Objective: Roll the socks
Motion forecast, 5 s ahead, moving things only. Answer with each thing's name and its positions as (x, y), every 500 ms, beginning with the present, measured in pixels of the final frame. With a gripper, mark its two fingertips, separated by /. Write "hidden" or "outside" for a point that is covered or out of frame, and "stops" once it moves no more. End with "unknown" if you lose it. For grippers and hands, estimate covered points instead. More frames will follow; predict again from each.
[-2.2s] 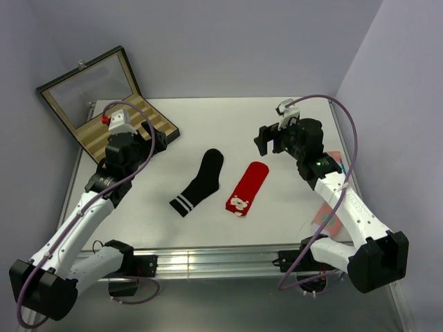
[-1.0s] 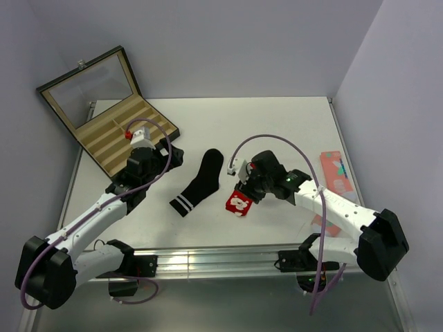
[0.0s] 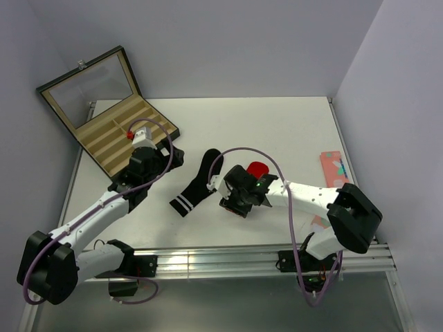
black sock with white stripes: (201, 183) (201, 183) (201, 183) (201, 183) (201, 183) (201, 183) (200, 183) (195, 179) (190, 175) (186, 172) (185, 171)
robot's left gripper: (163, 159)/(182, 152) (163, 158)/(182, 151) (164, 158)/(183, 151) (165, 159)/(184, 151) (174, 160)/(185, 156) (198, 172)/(199, 172) (203, 181)/(204, 181) (187, 170)/(187, 170) (192, 169)/(197, 168) (205, 178)/(211, 179) (216, 184)/(222, 187)
robot's right gripper: (236, 213)/(239, 205) (235, 215)/(238, 207) (236, 216)/(239, 208) (237, 211)/(238, 209) (238, 205)/(238, 205) (237, 196)/(237, 196) (233, 191)/(233, 191) (228, 189)/(228, 189) (227, 197)/(227, 197) (230, 202)/(230, 202) (232, 201)/(232, 201)

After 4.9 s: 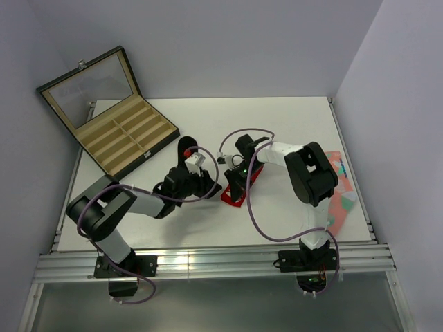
red sock: (243, 184) (244, 185) (245, 185) (246, 185) (246, 185) (246, 184) (240, 179) (234, 179) stops
robot's left gripper: (215, 184)/(221, 187) (220, 188)/(226, 191) (224, 189)/(229, 193) (226, 190)/(232, 195) (226, 192)/(232, 197) (230, 194)/(231, 194) (229, 192)/(230, 192) (223, 194)/(223, 194) (225, 196)/(225, 197) stops
robot's right gripper: (232, 201)/(232, 201) (233, 202)/(233, 202) (235, 202)/(235, 202) (236, 201)/(236, 201) (236, 202)/(236, 202) (236, 201)/(236, 201) (238, 195)/(239, 194) (245, 185)/(248, 183) (244, 192)/(245, 189) (239, 193)/(241, 189) (243, 189)/(245, 186)

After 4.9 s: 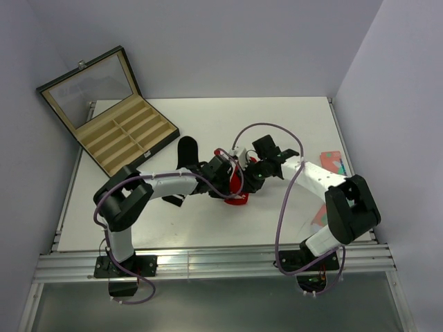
red sock: (239, 181) (218, 176) (219, 176) (219, 176) (219, 176) (223, 179) (232, 182) (237, 185) (239, 184) stops
robot's left gripper: (228, 197)/(228, 197) (207, 194)/(207, 194) (209, 194)/(210, 194) (208, 194)/(209, 194) (207, 194)/(208, 194) (206, 192)/(206, 192) (217, 197)/(218, 197) (223, 202)/(224, 202) (227, 202)/(227, 202) stops
robot's right gripper: (241, 191)/(243, 188) (245, 176)/(246, 174) (236, 187)/(237, 184) (220, 197)/(220, 193) (211, 196)/(212, 193) (213, 193)/(214, 190) (235, 201)/(236, 198) (238, 208)/(238, 204) (237, 215)/(236, 212) (236, 211)/(236, 208) (236, 212)/(235, 208)

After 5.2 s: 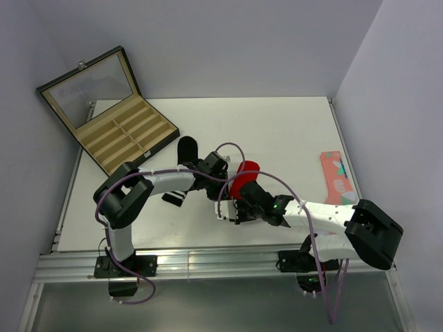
red sock: (242, 183) (242, 183) (239, 183) (237, 182) (239, 184) (241, 187) (244, 191) stops
robot's left gripper: (229, 202)/(230, 202) (229, 202)/(230, 202) (230, 202)/(230, 202) (236, 201)/(237, 201) (233, 201)/(237, 200) (224, 202)/(233, 202) (230, 199)/(239, 204) (239, 206)/(247, 213) (245, 210)/(251, 217) stops
robot's right gripper: (237, 212)/(236, 208) (238, 211)/(238, 204) (241, 207)/(240, 205) (248, 204)/(248, 204) (248, 202)/(248, 202) (250, 209)/(250, 209) (253, 213)/(253, 213) stops

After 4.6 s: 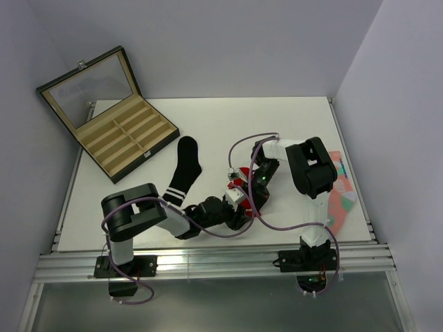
red sock: (246, 192) (247, 193) (247, 193) (246, 194) (244, 197) (242, 200) (238, 201) stops
robot's left gripper: (246, 211)/(251, 218) (247, 210)/(253, 216) (251, 212)/(252, 214) (253, 213)/(254, 214) (248, 217)/(250, 217) (245, 219)/(246, 219) (240, 221)/(241, 221) (240, 221)/(241, 221) (241, 222)/(242, 221) (240, 221)/(242, 220) (233, 216)/(237, 214)
robot's right gripper: (254, 214)/(254, 214) (254, 214)/(254, 214) (255, 214)/(255, 214) (255, 211)/(256, 209) (259, 196)/(260, 192) (262, 206)/(262, 199) (251, 221)/(249, 212) (247, 225)/(245, 217) (246, 226)/(244, 218) (244, 223)/(244, 221) (245, 222)/(245, 220)

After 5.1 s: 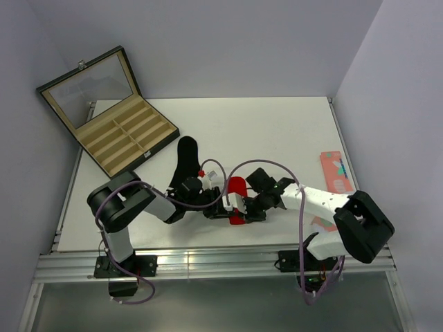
red sock: (237, 201) (241, 201) (247, 203) (249, 203) (250, 204) (251, 205) (251, 209) stops
robot's left gripper: (231, 215)/(235, 213) (225, 213)/(230, 213) (227, 214)/(234, 218) (243, 214)/(250, 223) (244, 217)/(250, 225) (250, 222)/(251, 223) (249, 226)/(250, 227) stops
robot's right gripper: (246, 222)/(246, 220) (251, 222)/(251, 220) (255, 223)/(255, 222) (255, 223)/(255, 223) (255, 223)/(255, 223) (257, 223)/(257, 221) (257, 206)/(258, 201) (267, 214)/(267, 204) (260, 226)/(258, 216) (257, 230)/(255, 220) (257, 229)/(256, 223)

